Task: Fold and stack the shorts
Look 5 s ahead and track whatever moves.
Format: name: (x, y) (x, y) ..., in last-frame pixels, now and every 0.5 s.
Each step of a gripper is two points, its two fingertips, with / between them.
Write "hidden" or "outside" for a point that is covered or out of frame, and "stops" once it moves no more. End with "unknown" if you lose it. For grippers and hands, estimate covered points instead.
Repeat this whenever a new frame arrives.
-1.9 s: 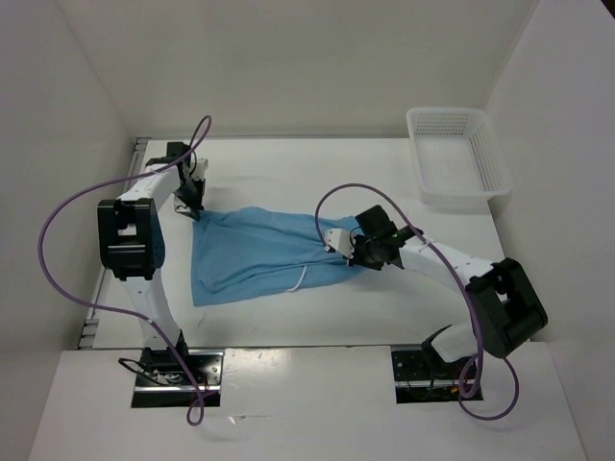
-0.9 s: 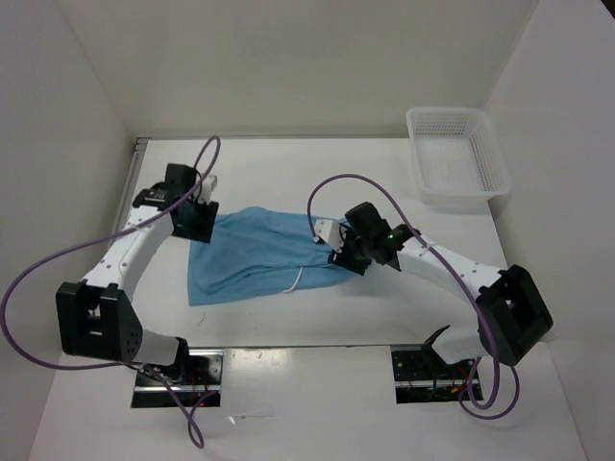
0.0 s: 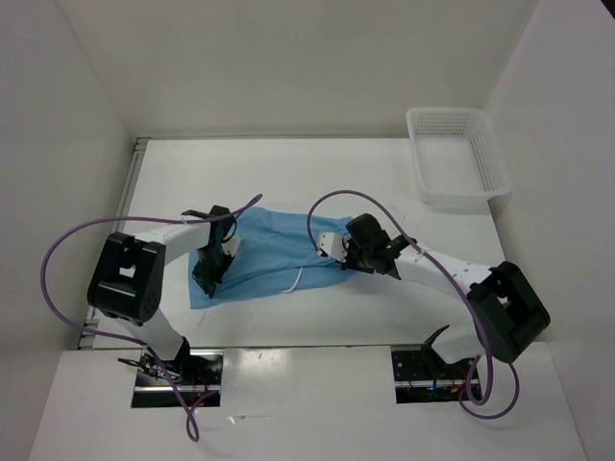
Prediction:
robot's left gripper: (211, 295)/(211, 295) (195, 277)/(205, 281) (196, 276)/(209, 281) (201, 293)/(213, 297) (205, 296)/(205, 296) (191, 251)/(191, 251) (183, 277)/(183, 277) (179, 292)/(190, 297) (172, 253)/(189, 256) (179, 238)/(195, 239) (194, 227)/(205, 227)
robot's right gripper: (358, 260)/(358, 259) (360, 255)/(360, 255) (360, 255)/(360, 255) (360, 255)/(360, 255) (360, 255)/(360, 255) (358, 250)/(358, 250) (356, 254)/(356, 254) (356, 277)/(356, 252) (355, 238)/(370, 232) (350, 256)/(367, 258) (350, 259)/(358, 260)

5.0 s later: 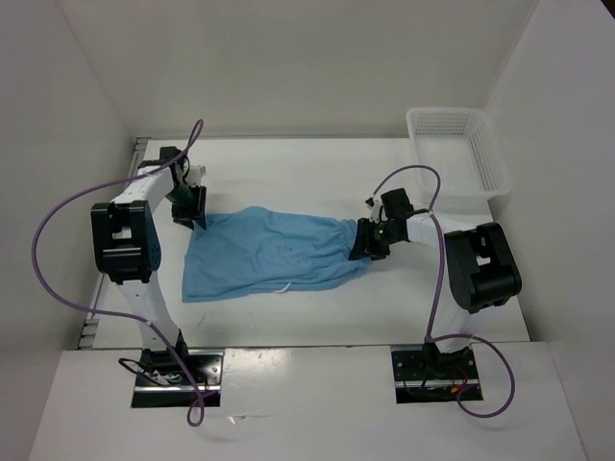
blue drawstring shorts: (267, 253) (267, 252) (269, 250) (273, 249) (291, 238) (318, 225) (334, 212) (322, 226) (312, 233) (307, 230) (307, 229)
robot's left gripper: (194, 227)/(205, 227) (200, 232)/(200, 232) (193, 215)/(193, 215) (182, 219)/(201, 219) (218, 217)/(238, 222) (225, 227)/(245, 231) (268, 227)/(271, 228) (277, 227)/(279, 228) (276, 227)/(277, 227) (263, 220)/(270, 221) (240, 203)/(257, 205)
robot's right gripper: (350, 259)/(358, 260) (353, 255)/(354, 255) (357, 250)/(358, 250) (361, 246)/(362, 246) (375, 216)/(376, 216) (393, 201)/(395, 200) (388, 180)/(390, 179) (341, 190)/(343, 189) (306, 219)/(307, 217) (256, 237)/(267, 219) (319, 237)/(327, 225)

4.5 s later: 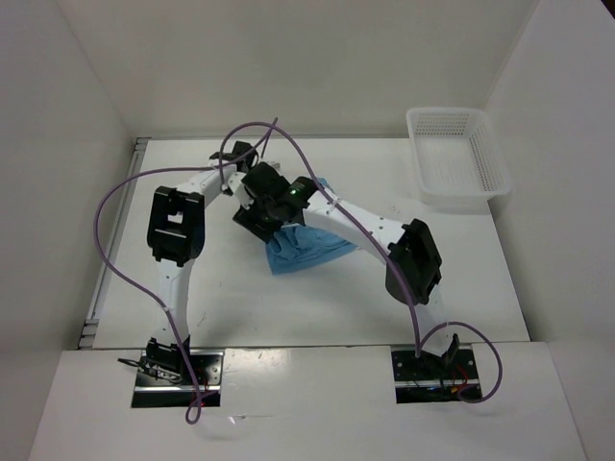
robot's left gripper: (265, 221)/(271, 222) (237, 204)/(253, 206) (264, 206)/(279, 209) (264, 214)/(274, 216) (273, 217)/(273, 217) (274, 212)/(274, 212) (269, 211)/(269, 211) (253, 207)/(271, 210) (205, 180)/(231, 182) (163, 215)/(191, 211) (158, 208)/(187, 204)
robot's right gripper: (259, 236)/(270, 218) (313, 236)/(321, 224) (307, 245)/(316, 232) (295, 247)/(303, 236) (300, 233)/(300, 233) (277, 230)/(277, 230) (270, 246)/(274, 239) (253, 239)/(265, 217) (345, 181)/(368, 162) (430, 176)/(462, 167) (436, 193)/(469, 187)

